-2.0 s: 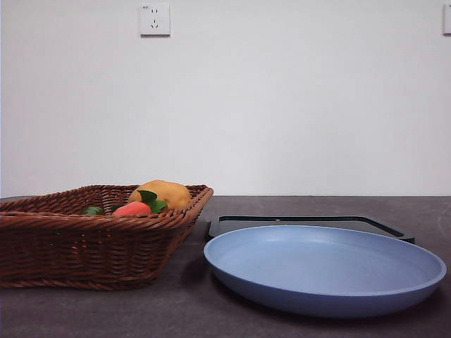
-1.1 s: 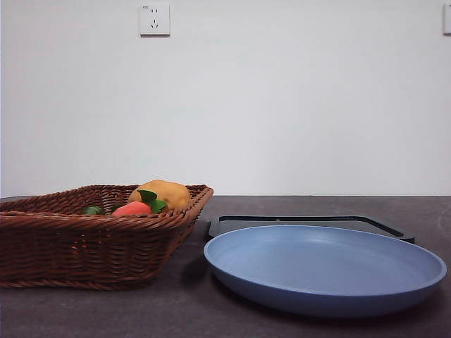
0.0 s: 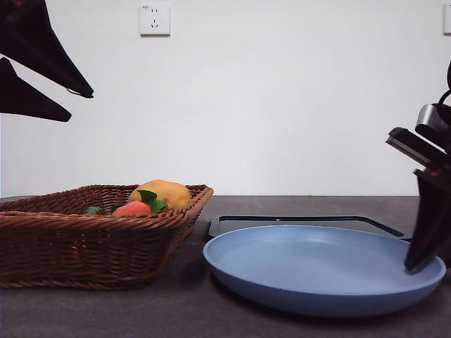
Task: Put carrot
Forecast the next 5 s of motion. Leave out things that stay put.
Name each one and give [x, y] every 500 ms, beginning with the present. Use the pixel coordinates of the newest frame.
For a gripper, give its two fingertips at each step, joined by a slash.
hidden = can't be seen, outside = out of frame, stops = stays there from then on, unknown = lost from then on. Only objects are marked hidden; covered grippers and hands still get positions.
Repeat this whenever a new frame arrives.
blue plate: [325, 270] [341, 225] [345, 202] [345, 202] [341, 207] [326, 210] [308, 204] [299, 210] [297, 218] stops
toy carrot with green leaves: [121, 218] [121, 218] [122, 218] [138, 179] [208, 111] [283, 170] [300, 183] [304, 200] [300, 209] stops
left gripper: [93, 95]/[70, 118] [123, 104]/[91, 126] [142, 199]/[108, 202] [150, 180]/[130, 180] [231, 101]/[204, 110] [306, 156]/[278, 163] outside outside outside outside [15, 32]/[11, 36]
right gripper: [409, 270]/[431, 277] [428, 223]/[436, 229] [432, 201]/[439, 208] [432, 202]/[439, 208] [430, 205]/[437, 211] [415, 204]/[422, 209] [390, 193]/[396, 197] [366, 201]/[371, 205] [349, 211]/[371, 216] [347, 130]/[357, 133] [352, 58]/[355, 61]

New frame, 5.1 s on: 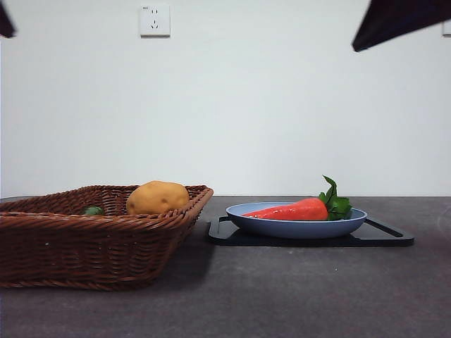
right gripper: [353, 46]/[356, 50] [383, 49]/[385, 56] [383, 49]/[385, 56] [383, 49]/[385, 56] [383, 49]/[385, 56] [383, 49]/[385, 56] [383, 49]/[385, 56] [389, 43]/[391, 49] [401, 29]/[404, 35] outside outside

